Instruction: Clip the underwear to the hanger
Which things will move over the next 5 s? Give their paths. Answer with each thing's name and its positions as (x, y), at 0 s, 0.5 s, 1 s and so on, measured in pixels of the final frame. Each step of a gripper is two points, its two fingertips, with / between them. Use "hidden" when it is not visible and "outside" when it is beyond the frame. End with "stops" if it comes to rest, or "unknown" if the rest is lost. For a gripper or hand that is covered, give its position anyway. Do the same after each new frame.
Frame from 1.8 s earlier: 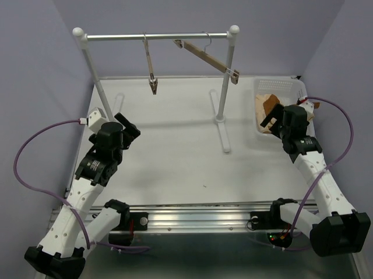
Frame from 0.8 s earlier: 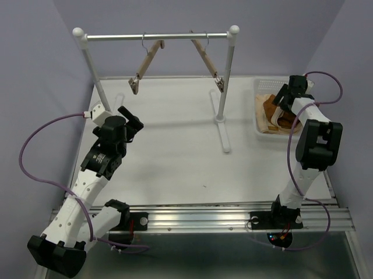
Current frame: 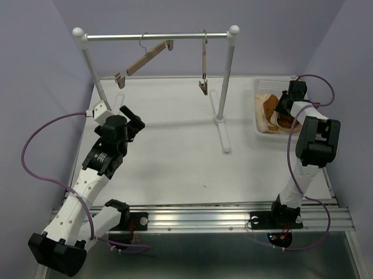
brown underwear with beige waistband: (287, 113) (288, 112) (276, 112) (246, 122) (219, 141) (196, 161) (186, 170) (185, 169) (180, 164) (177, 159) (180, 161)
robot's left gripper: (122, 130)/(138, 118) (121, 129)/(138, 117) (122, 132)/(138, 120) (117, 140)/(132, 126) (113, 148)/(127, 133) (118, 150)/(131, 135) (146, 166)/(160, 154) (157, 174)/(172, 164) (152, 170)/(166, 158) stops
robot's right gripper: (278, 110)/(281, 111) (283, 109)/(283, 109) (280, 87)/(280, 87) (225, 108)/(225, 108) (183, 144)/(183, 144) (155, 187)/(166, 171) (186, 156)/(203, 150) (189, 155)/(206, 152) (178, 142)/(194, 137) (180, 146)/(195, 136) (186, 154)/(202, 145)

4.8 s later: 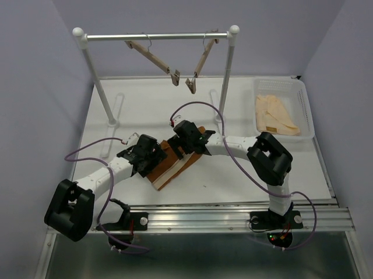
brown underwear with beige waistband: (177, 158) (184, 166) (190, 169) (193, 170) (193, 170) (194, 171) (183, 160) (185, 156) stops
robot's left gripper: (151, 169)/(165, 157) (150, 171)/(163, 157) (150, 171)/(163, 158) (146, 169)/(160, 156) (164, 175)/(180, 165) (164, 163)/(179, 153) (170, 134)/(186, 127) (186, 128)/(203, 125) (189, 128)/(206, 127) (167, 141)/(185, 137) (149, 151)/(166, 143)
robot's right gripper: (180, 151)/(194, 140) (196, 159)/(213, 150) (222, 179)/(242, 175) (201, 162)/(220, 157) (195, 147)/(213, 145) (203, 166)/(220, 166) (195, 182)/(210, 180) (174, 186)/(186, 179) (174, 185)/(187, 177) (191, 167)/(206, 162) (177, 160)/(192, 153)

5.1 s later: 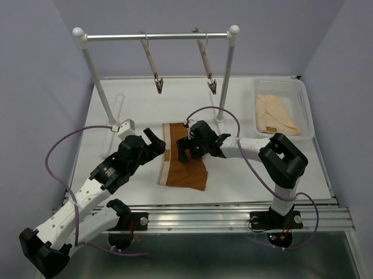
wooden clip hanger: (206, 59) (206, 59) (206, 58) (206, 58) (206, 57) (207, 57) (206, 56) (203, 53) (202, 51) (202, 50) (197, 51)
robot's left gripper: (147, 151)/(164, 143) (141, 147)/(159, 138) (139, 120)/(158, 111) (188, 85)/(210, 81) (198, 64)/(220, 57) (199, 63)/(219, 56) (199, 60)/(213, 55) (200, 61)/(211, 58) (205, 60)/(209, 59) (202, 58)/(205, 57) (199, 58)/(203, 57)
robot's right gripper: (178, 159)/(193, 153) (183, 159)/(197, 153) (192, 143)/(209, 139) (224, 147)/(244, 148) (232, 143)/(252, 145) (235, 142)/(255, 144) stops

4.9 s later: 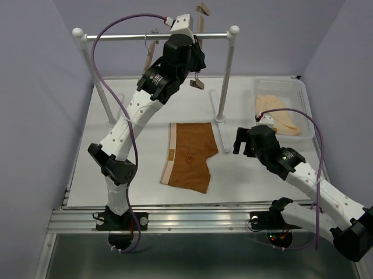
wooden clip hanger: (199, 46) (194, 63) (189, 94) (184, 126) (187, 137) (191, 137) (193, 135) (192, 133) (194, 130) (202, 124) (203, 126)
robot's left gripper: (199, 55)/(203, 55) (195, 72)/(199, 71) (197, 108)/(201, 109) (185, 144)/(187, 144) (188, 148)/(190, 148) (192, 148)/(194, 148) (194, 145)/(196, 146) (193, 143)/(195, 144) (185, 143)/(198, 147) (184, 148)/(196, 154) (185, 150)/(197, 155)
robot's right gripper: (235, 144)/(255, 146) (234, 144)/(254, 146) (226, 148)/(245, 148) (208, 145)/(222, 143) (197, 140)/(202, 136) (194, 136)/(193, 130) (190, 133)/(188, 130) (187, 131)/(187, 130) (188, 128)/(188, 127) (198, 122)/(198, 122) (200, 123)/(199, 123)

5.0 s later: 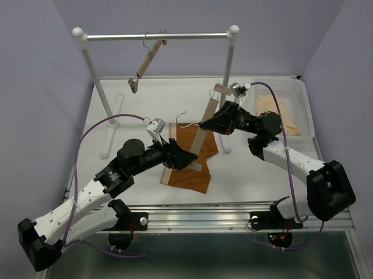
wooden clip hanger: (203, 126) (202, 120) (201, 119) (202, 116) (200, 117) (198, 118) (198, 119) (198, 121) (195, 119) (192, 118) (187, 116)
robot's left gripper: (185, 150)/(197, 155) (188, 153)/(197, 159) (189, 151)/(198, 157) (187, 151)/(195, 156) (189, 153)/(195, 157) (189, 154)/(194, 158) (189, 156)/(194, 159) (190, 156)/(194, 158) (191, 156)/(194, 158) (189, 157)/(189, 157) (184, 150)/(185, 150)
robot's right gripper: (200, 123)/(199, 123) (198, 118)/(197, 117) (197, 116)/(196, 116) (198, 114)/(198, 113) (197, 114)/(196, 114) (195, 115)/(194, 115) (193, 116)/(193, 116) (194, 117)/(194, 117) (195, 117)/(195, 117) (196, 117)/(195, 118) (200, 119)/(198, 116)

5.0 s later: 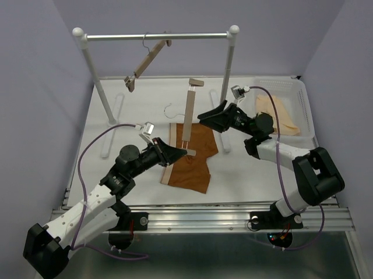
brown underwear with beige waistband: (189, 156) (189, 156) (189, 156) (193, 146) (195, 141) (195, 141) (195, 141) (195, 141) (195, 141) (194, 141) (192, 143)
wooden clip hanger: (187, 116) (165, 120) (157, 128) (148, 128) (150, 127) (150, 132) (151, 135) (153, 138) (154, 141) (155, 143) (156, 144)
robot's left gripper: (184, 150)/(185, 150) (170, 152)/(172, 151) (163, 156)/(164, 156) (155, 155)/(157, 153) (156, 154)/(157, 153) (156, 159)/(158, 157) (156, 161)/(158, 160) (157, 163)/(159, 162) (159, 166)/(160, 164) stops
robot's right gripper: (200, 119)/(198, 116) (193, 142)/(201, 138) (183, 159)/(194, 156) (185, 142)/(197, 139) (184, 144)/(196, 133) (177, 174)/(183, 155) (176, 176)/(179, 163) (174, 173)/(176, 166) (175, 170)/(175, 170) (175, 171)/(175, 171) (173, 169)/(173, 169)

